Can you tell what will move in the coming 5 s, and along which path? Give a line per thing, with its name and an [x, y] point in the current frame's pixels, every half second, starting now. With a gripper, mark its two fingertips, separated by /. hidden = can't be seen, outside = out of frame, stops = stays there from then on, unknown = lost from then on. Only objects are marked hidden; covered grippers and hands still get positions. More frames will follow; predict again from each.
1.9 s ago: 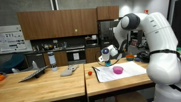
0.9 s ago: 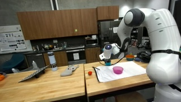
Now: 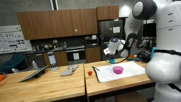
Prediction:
blue plastic cup: [112, 60] [111, 62] [110, 64] [108, 65] [105, 62] [104, 61] [104, 60] [104, 58] [104, 54] [104, 51] [103, 50]
gripper: [109, 60]/[109, 60] [108, 62]/[108, 62] [108, 62]/[109, 62] [104, 64]/[105, 65] [102, 61]/[103, 61] [102, 58]/[102, 59] [102, 58]/[102, 59] [99, 56]/[100, 56] [101, 50]/[101, 51] [104, 47]/[104, 48] [103, 47]/[103, 48]

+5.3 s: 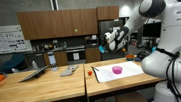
blue plastic cup: [102, 49] [102, 48] [102, 50] [102, 52] [103, 52] [102, 51] [101, 52] [99, 53] [100, 52] stops
gripper: [102, 46]/[102, 46] [103, 44]/[103, 44] [104, 46]/[103, 46] [105, 49]/[105, 49] [105, 49]/[104, 49] [104, 49]/[104, 49] [104, 49]/[104, 49] [102, 50]/[102, 50] [104, 45]/[104, 45] [104, 46]/[104, 46] [103, 50]/[103, 50]

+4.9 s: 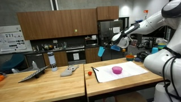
blue plastic cup: [101, 52] [98, 57] [98, 59] [99, 59] [103, 60] [106, 60] [110, 59] [114, 59] [117, 59] stops
gripper: [104, 49]/[104, 49] [100, 55]/[100, 55] [100, 57]/[100, 57] [101, 57]/[101, 57] [105, 57]/[104, 57] [108, 57]/[108, 57] [113, 56]/[112, 56] [117, 56]/[117, 56] [119, 57]/[119, 57] stops

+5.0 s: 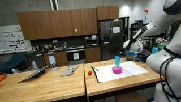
blue plastic cup: [118, 60] [118, 60] [118, 60] [118, 60] [118, 60] [118, 60] [118, 60] [118, 60] [118, 60] [118, 60] [122, 58]
gripper: [120, 58]/[120, 58] [120, 58]/[120, 58] [120, 58]/[120, 58] [120, 58]/[120, 58] [120, 58]/[120, 58] [120, 58]/[120, 58] [120, 58]/[120, 58] [120, 58]/[120, 58] [120, 58]/[120, 58] [120, 58]/[120, 58] [124, 55]/[124, 55]

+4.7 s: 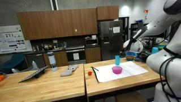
blue plastic cup: [118, 60] [124, 57] [123, 58] [124, 59] [124, 61] [121, 60] [120, 60] [122, 60] stops
gripper: [120, 57]/[120, 57] [127, 55]/[126, 55] [126, 55]/[125, 55] [125, 57]/[125, 57] [126, 58]/[126, 58] [122, 56]/[122, 56] [122, 56]/[122, 56] [125, 57]/[125, 57] stops

